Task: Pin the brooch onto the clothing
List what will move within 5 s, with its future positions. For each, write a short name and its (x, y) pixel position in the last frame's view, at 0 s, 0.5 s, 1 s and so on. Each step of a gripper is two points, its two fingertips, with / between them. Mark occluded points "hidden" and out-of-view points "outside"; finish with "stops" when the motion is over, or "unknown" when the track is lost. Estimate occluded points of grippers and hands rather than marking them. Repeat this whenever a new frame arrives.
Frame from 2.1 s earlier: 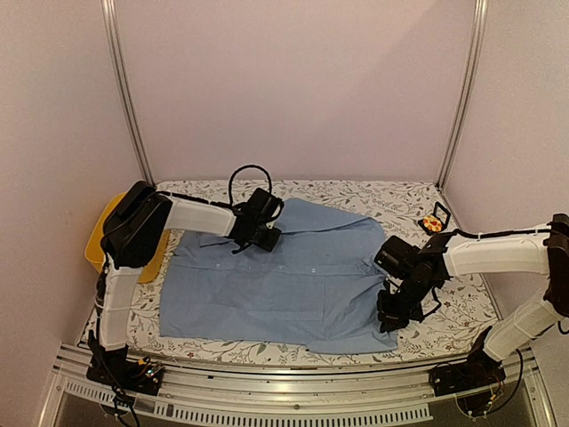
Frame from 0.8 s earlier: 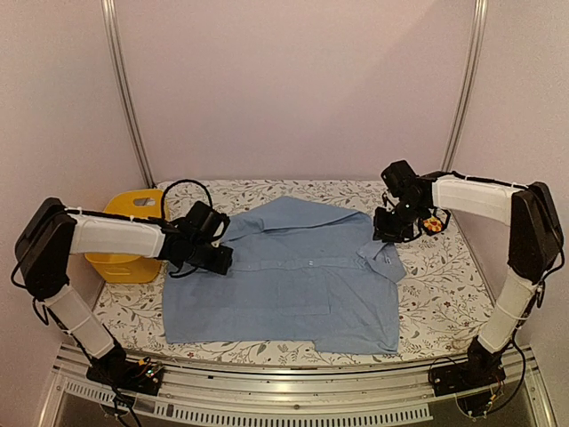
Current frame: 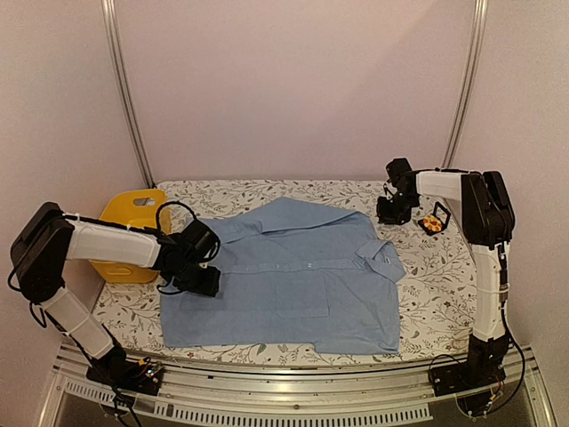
orange and yellow flower brooch: (432, 223) (432, 223) (432, 223) (432, 223) (432, 223) (432, 223) (432, 223) (433, 224) (392, 212) (335, 195) (295, 199)
robot's left gripper: (199, 286)/(218, 290) (220, 243)/(238, 249) (237, 230)/(254, 237) (223, 211)/(253, 222) (232, 208)/(262, 220) (245, 213)/(271, 229) (243, 212)/(269, 227) (243, 212)/(269, 227) (246, 210)/(271, 225) (263, 185)/(278, 207) (268, 172)/(271, 202)
robot's right gripper: (380, 220)/(384, 221) (368, 245)/(373, 246) (374, 247)/(384, 249) (415, 202)/(425, 200) (421, 209)/(429, 205) (421, 217)/(429, 213) (424, 220)/(431, 216) (429, 221)/(431, 219) (429, 199)/(429, 199) (359, 165)/(359, 165) (304, 190)/(304, 190)

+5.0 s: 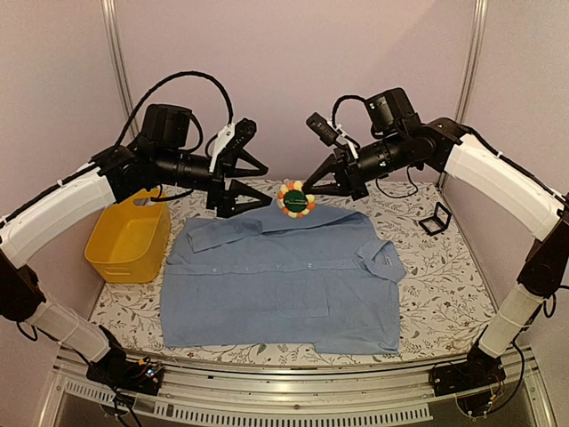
orange and yellow flower brooch: (295, 199) (283, 208) (284, 194) (283, 184) (283, 170) (282, 155) (284, 146) (286, 145) (283, 143) (304, 163) (308, 182)
robot's left gripper: (268, 172)/(271, 202) (268, 169)/(267, 191) (273, 174)/(270, 195) (282, 174)/(280, 187) (283, 186)/(283, 186) (275, 153)/(275, 154) (276, 135)/(276, 136) (279, 138)/(279, 139) (279, 134)/(281, 151) (267, 145)/(271, 170) (289, 166)/(292, 188)
robot's right gripper: (304, 190)/(304, 190) (292, 197)/(292, 197) (293, 184)/(293, 184) (293, 182)/(293, 182) (294, 186)/(293, 179) (306, 191)/(312, 157) (285, 174)/(284, 160) (286, 158)/(286, 152) (286, 151)/(286, 150) (312, 174)/(312, 173) (312, 192)/(312, 191)

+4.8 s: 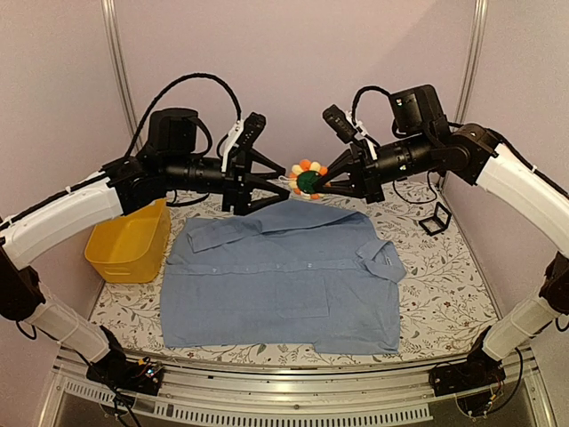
robot's left gripper: (285, 174)/(288, 195) (300, 177)/(302, 193) (305, 190)/(305, 191) (308, 194)/(308, 195) (307, 184)/(307, 185) stops
robot's right gripper: (314, 187)/(314, 186) (311, 193)/(311, 192) (311, 193)/(311, 192) (313, 212)/(314, 192) (313, 190)/(314, 172) (306, 186)/(306, 174) (306, 186)/(306, 175) (306, 185)/(306, 180) (303, 186)/(304, 182) (301, 183)/(302, 178) (299, 190)/(303, 178)

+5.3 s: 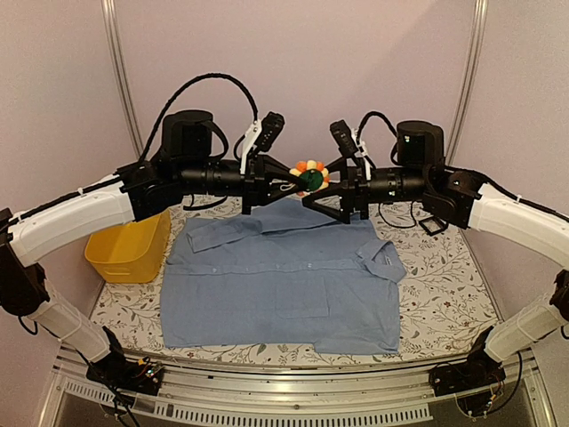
robot's left gripper: (306, 183)/(307, 184) (307, 185)/(307, 186) (307, 185)/(307, 186) (303, 185)/(304, 190) (298, 189)/(298, 189) (300, 181)/(300, 181) (300, 179)/(300, 180) (300, 180)/(300, 180) (299, 178)/(299, 179) (300, 179)/(300, 179) (294, 170)/(294, 170)
robot's right gripper: (303, 202)/(307, 181) (315, 182)/(317, 172) (313, 182)/(313, 178) (313, 185)/(313, 184) (315, 189)/(315, 188) (312, 190)/(311, 175) (309, 187)/(307, 177) (307, 183)/(306, 180) (304, 180)/(304, 178) (302, 181)/(303, 177) (314, 203)/(316, 183)

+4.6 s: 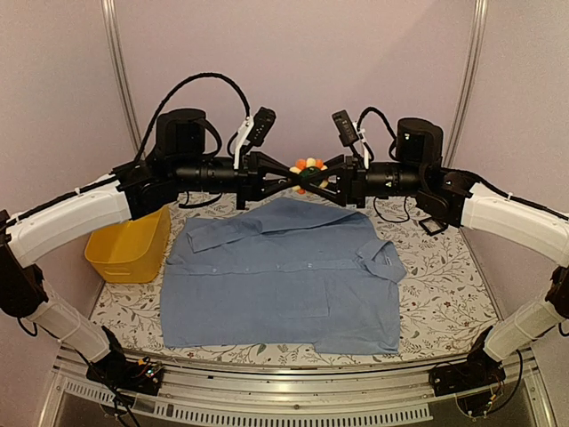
orange and yellow flower brooch: (309, 176) (306, 171) (305, 168) (305, 167) (305, 169) (335, 213) (356, 241) (358, 254) (355, 260) (351, 262) (349, 263)
robot's left gripper: (300, 179)/(300, 179) (294, 170)/(294, 170) (294, 171)/(294, 171) (295, 170)/(295, 170) (294, 170)/(294, 170) (298, 211)/(306, 227) (332, 277)/(332, 295) (332, 282)/(331, 290) (331, 285)/(331, 285) (329, 288)/(329, 288) (333, 276)/(331, 291)
robot's right gripper: (302, 183)/(304, 176) (321, 197)/(324, 171) (311, 173)/(312, 161) (304, 173)/(304, 164) (304, 171)/(303, 169) (331, 210)/(332, 209) (360, 246)/(361, 246) (358, 253)/(359, 254) (354, 261)/(355, 262) (351, 260)/(352, 261) (348, 263)/(349, 264)

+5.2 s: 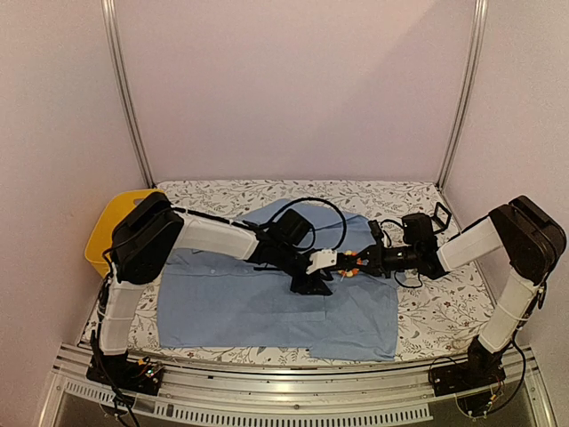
orange and yellow flower brooch: (349, 263) (349, 266) (343, 271) (341, 270) (341, 272) (343, 273) (345, 272) (346, 272) (346, 269) (344, 271) (343, 276)
robot's right gripper: (348, 263)/(349, 264) (347, 265)/(348, 266) (343, 271)/(344, 272) (341, 269)/(342, 270) (341, 272)/(342, 272) (343, 272)/(344, 273) (345, 272)/(346, 273) (345, 272)/(346, 272) (345, 268)/(346, 269) (343, 270)/(344, 271) (343, 276)/(344, 277)

